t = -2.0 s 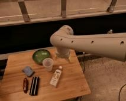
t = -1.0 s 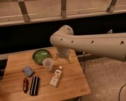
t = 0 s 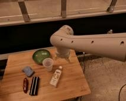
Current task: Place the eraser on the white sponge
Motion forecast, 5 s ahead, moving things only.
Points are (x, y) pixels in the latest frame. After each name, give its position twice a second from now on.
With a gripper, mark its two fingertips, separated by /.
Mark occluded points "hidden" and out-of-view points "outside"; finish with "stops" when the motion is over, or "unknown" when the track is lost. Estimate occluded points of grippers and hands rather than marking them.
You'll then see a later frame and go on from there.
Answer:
robot's right gripper: (57, 60)/(70, 62) (53, 57)/(66, 59) (45, 58)/(59, 59) (44, 59)/(58, 60) (45, 61)/(58, 62) (37, 66)/(49, 66) (28, 72)/(42, 70) (29, 72)/(43, 71) (27, 78)/(41, 75) (29, 80)/(41, 78) (29, 81)/(41, 78)

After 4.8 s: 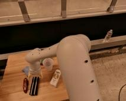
black eraser with white stripes: (34, 86) (34, 86) (34, 86) (34, 84) (34, 83) (34, 81) (35, 73) (31, 69) (27, 70) (25, 71) (27, 70)
robot's right gripper: (29, 81)/(41, 78) (29, 81)/(41, 78) (29, 82)/(41, 80) (32, 83)/(39, 82) (35, 82)/(36, 82) (35, 77)/(36, 77) (36, 70)/(37, 69) (31, 64)/(32, 64) (24, 65)/(25, 65) (24, 68)/(24, 68) (26, 66)/(27, 66)

